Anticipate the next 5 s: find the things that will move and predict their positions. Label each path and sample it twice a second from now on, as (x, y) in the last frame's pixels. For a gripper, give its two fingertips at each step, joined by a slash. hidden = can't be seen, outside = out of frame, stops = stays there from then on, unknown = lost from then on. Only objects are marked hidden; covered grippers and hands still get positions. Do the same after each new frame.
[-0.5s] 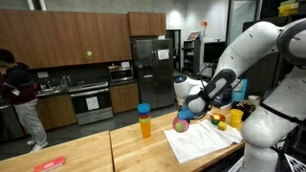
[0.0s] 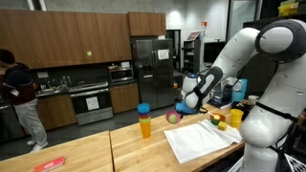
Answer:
pink bowl: (174, 117) (175, 120) (176, 122) (176, 123) (176, 124) (176, 124) (175, 126) (169, 129) stops
green ball: (173, 118) (175, 121) (176, 124) (177, 125) (177, 125) (178, 125) (176, 127) (170, 130) stops
gripper: (181, 118)/(181, 118) (181, 124)/(180, 124) (184, 124)/(184, 124) (183, 124)/(183, 124) (183, 125)/(183, 124) (187, 126)/(186, 126) (182, 126)/(182, 126) (176, 129)/(176, 129) (176, 129)/(176, 129) (177, 129)/(176, 129) (189, 121)/(183, 121)

